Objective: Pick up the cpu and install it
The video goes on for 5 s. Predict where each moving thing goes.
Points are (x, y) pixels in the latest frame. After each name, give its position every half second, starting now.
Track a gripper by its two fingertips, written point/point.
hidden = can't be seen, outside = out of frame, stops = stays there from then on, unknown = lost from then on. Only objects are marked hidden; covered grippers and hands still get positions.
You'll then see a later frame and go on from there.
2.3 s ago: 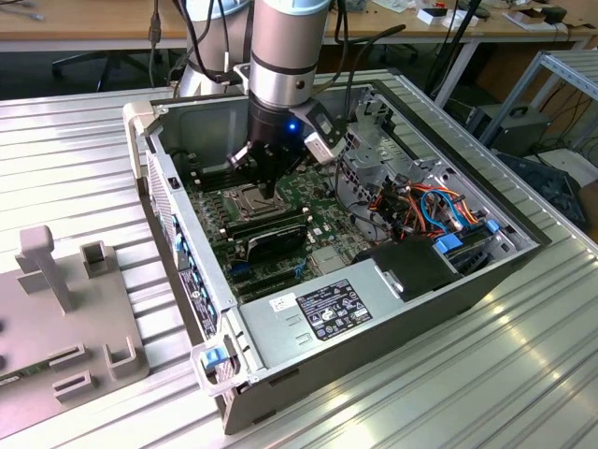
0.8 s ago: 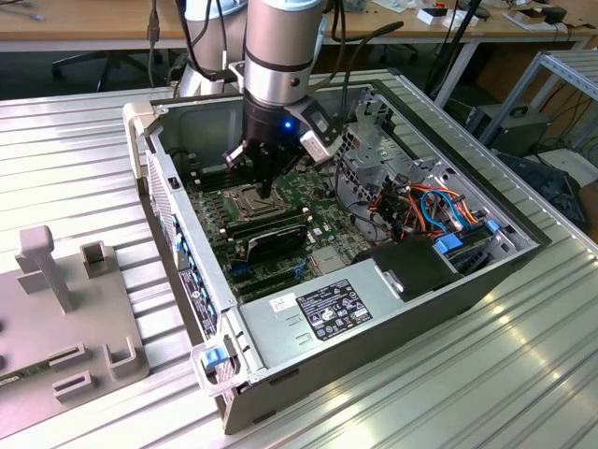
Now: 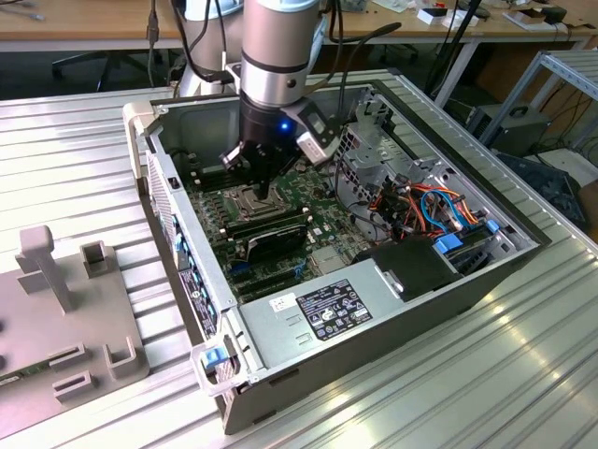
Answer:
gripper: (262, 194)/(262, 194) (261, 195)/(260, 195) (260, 195)/(260, 195) (261, 196)/(261, 196) (259, 199)/(258, 199) (256, 202)/(255, 202) (253, 204)/(253, 204) (251, 205)/(250, 205) (251, 205)/(250, 205) (250, 207)/(250, 207) (250, 210)/(250, 211)

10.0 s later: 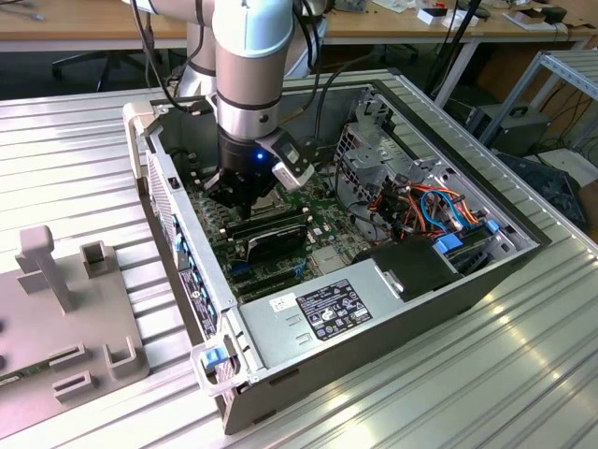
gripper: (245, 214)/(245, 214) (244, 214)/(244, 214) (243, 213)/(243, 213) (243, 212)/(243, 212) (243, 212)/(242, 212) (243, 208)/(243, 209) (244, 200)/(244, 200) (245, 195)/(244, 195) (245, 194)/(245, 195) stops

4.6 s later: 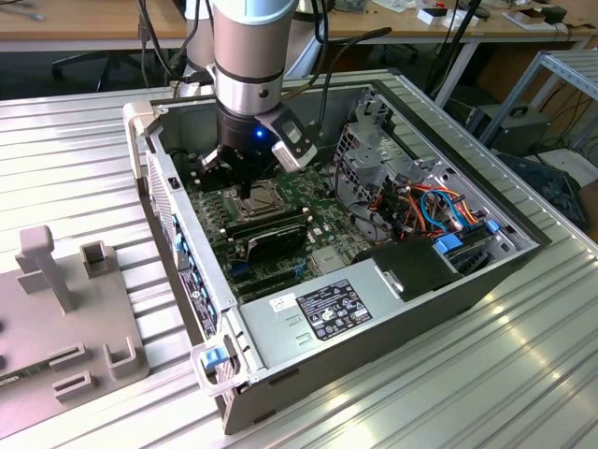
gripper: (245, 193)/(245, 193) (252, 192)/(252, 192) (261, 190)/(260, 190) (263, 191)/(263, 191) (265, 190)/(264, 190) (267, 191)/(267, 191) (269, 194)/(269, 194) (269, 195)/(269, 195) (270, 196)/(269, 196) (267, 198)/(266, 198) (260, 200)/(260, 200)

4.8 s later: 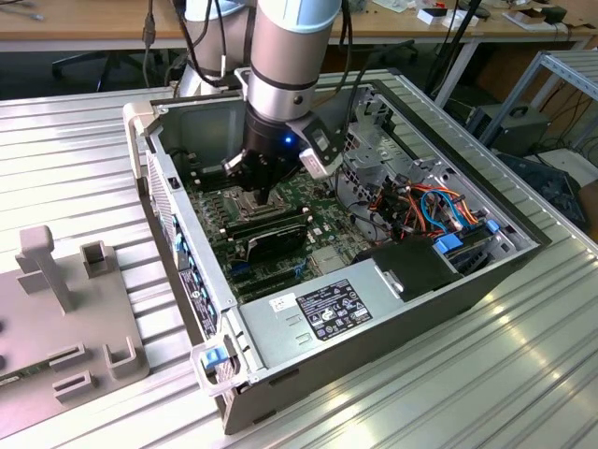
gripper: (263, 199)/(263, 199) (255, 202)/(254, 203) (252, 207)/(251, 207) (250, 210)/(250, 211) (247, 214)/(247, 214) stops

